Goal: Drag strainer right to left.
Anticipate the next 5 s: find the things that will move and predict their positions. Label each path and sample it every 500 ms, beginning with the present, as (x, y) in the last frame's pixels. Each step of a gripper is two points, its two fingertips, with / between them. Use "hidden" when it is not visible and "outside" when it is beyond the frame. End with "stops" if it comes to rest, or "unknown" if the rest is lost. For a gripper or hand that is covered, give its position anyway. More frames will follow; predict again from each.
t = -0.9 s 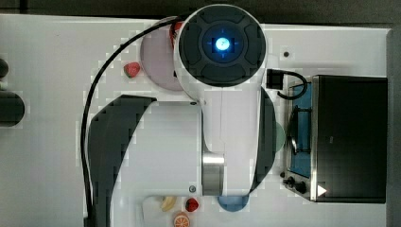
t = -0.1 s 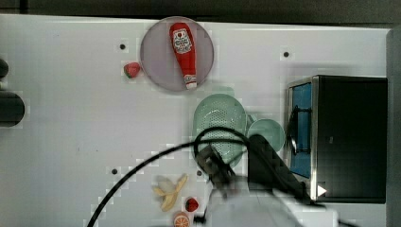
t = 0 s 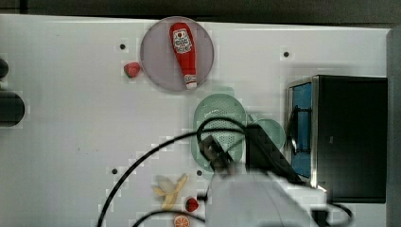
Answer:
green oval strainer: (219, 130) (219, 130) (219, 130) (219, 130) (214, 131) (196, 131) (173, 132) (153, 132) (136, 128) (120, 127) (100, 127)
gripper: (245, 193)/(216, 153) (227, 158)/(211, 129) (216, 152)/(209, 124) (209, 155)/(204, 130) (198, 156)/(194, 131) (184, 153)/(181, 129) (158, 155)/(157, 130) (136, 155)/(135, 130) (118, 150)/(117, 124) (101, 146)/(102, 121) (86, 149)/(87, 124)

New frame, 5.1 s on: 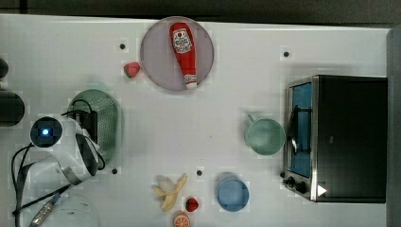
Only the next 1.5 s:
gripper: (85, 149)/(85, 124) (75, 146)/(76, 121) (92, 155)/(85, 129) (133, 111)/(112, 76)

